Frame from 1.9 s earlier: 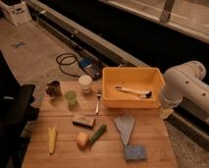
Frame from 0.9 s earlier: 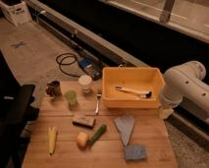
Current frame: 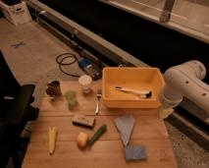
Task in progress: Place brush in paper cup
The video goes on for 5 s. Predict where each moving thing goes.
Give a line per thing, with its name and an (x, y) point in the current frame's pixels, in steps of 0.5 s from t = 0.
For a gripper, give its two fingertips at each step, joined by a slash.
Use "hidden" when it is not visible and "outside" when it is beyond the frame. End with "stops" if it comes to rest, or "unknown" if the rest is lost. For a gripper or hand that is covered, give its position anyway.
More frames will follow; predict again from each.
robot's right gripper: (162, 119)/(158, 99) (159, 102)/(156, 83) (151, 86)/(150, 68) (152, 86)/(151, 68) (145, 79)/(145, 63) (140, 83)/(141, 68) (138, 86)/(139, 71) (135, 89)/(135, 74) (132, 95)/(132, 82) (130, 100)/(132, 88) (132, 98)/(133, 93)

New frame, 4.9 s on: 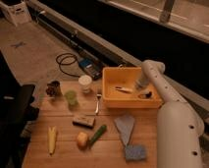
white dish brush with black bristles: (135, 92) (135, 94) (135, 90) (135, 77) (126, 68) (109, 69) (109, 68) (96, 67) (84, 73) (78, 78) (77, 79)
robot's right gripper: (132, 99)/(134, 92) (133, 96)/(134, 95) (134, 92)/(134, 91) (136, 80)/(136, 78) (126, 70)/(126, 68) (110, 70)/(110, 69) (110, 70)/(110, 68) (98, 68)/(98, 67) (84, 73)/(84, 72) (80, 80)/(79, 79) (78, 81)/(77, 80)

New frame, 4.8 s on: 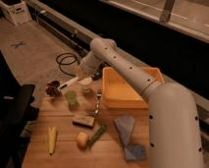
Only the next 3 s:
white dish brush with black bristles: (78, 78) (75, 81) (74, 85) (75, 86) (76, 86) (76, 87) (74, 89)
robot's right gripper: (80, 80)/(79, 79) (75, 83)/(74, 82) (74, 88)/(73, 87) (76, 88)/(75, 87) (79, 91)/(73, 85) (84, 93)/(71, 79) (85, 91)/(72, 77)

